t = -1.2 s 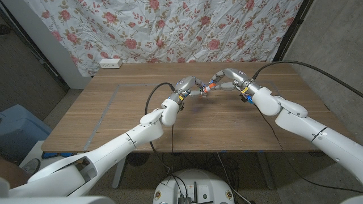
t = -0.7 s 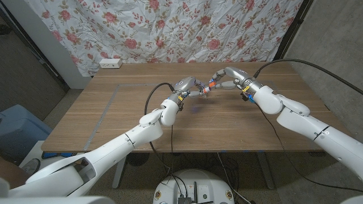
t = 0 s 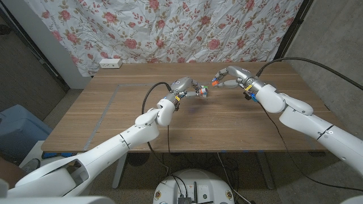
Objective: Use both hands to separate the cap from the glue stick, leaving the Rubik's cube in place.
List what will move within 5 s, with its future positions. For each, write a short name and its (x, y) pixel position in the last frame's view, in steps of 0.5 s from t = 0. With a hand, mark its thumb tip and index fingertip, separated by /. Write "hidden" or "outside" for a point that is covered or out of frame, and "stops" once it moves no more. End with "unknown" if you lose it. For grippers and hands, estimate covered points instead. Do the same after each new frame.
glue stick body: (199, 92) (193, 93) (188, 94) (184, 95) (180, 98) (175, 101) (173, 104) (172, 107) stops
orange glue stick cap: (214, 83) (217, 83) (219, 84) (221, 85) (223, 87) (225, 90) (227, 92) (228, 93) (229, 95) stops
left robot hand: (200, 94)/(200, 90) (195, 95)/(195, 90) (190, 96)/(190, 91) (186, 97)/(186, 93) (181, 100)/(182, 95) (176, 103)/(178, 99) (175, 106)/(176, 102) (173, 109)/(175, 105) stops
right robot hand: (216, 86)/(213, 80) (219, 86)/(215, 81) (220, 87)/(217, 82) (222, 88)/(219, 83) (224, 90)/(221, 85) (227, 92)/(223, 88) (228, 94)/(225, 90) (229, 96)/(226, 92) (229, 97)/(227, 93) stops

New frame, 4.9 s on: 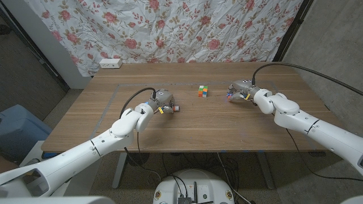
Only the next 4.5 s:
left robot hand: (172, 111)/(173, 106) (171, 111)/(172, 105) (171, 111)/(172, 105) (170, 111)/(170, 105) (169, 112)/(169, 105) (168, 112)/(168, 104) (168, 109)/(167, 101) (167, 106)/(165, 98) (168, 101)/(164, 94) (167, 95)/(163, 88)
right robot hand: (230, 100)/(228, 95) (228, 101)/(227, 94) (228, 102)/(227, 93) (227, 103)/(228, 92) (228, 102)/(228, 92) (228, 100)/(228, 90) (226, 97)/(228, 88) (224, 95)/(227, 86) (223, 91)/(228, 83) (225, 86)/(229, 80)

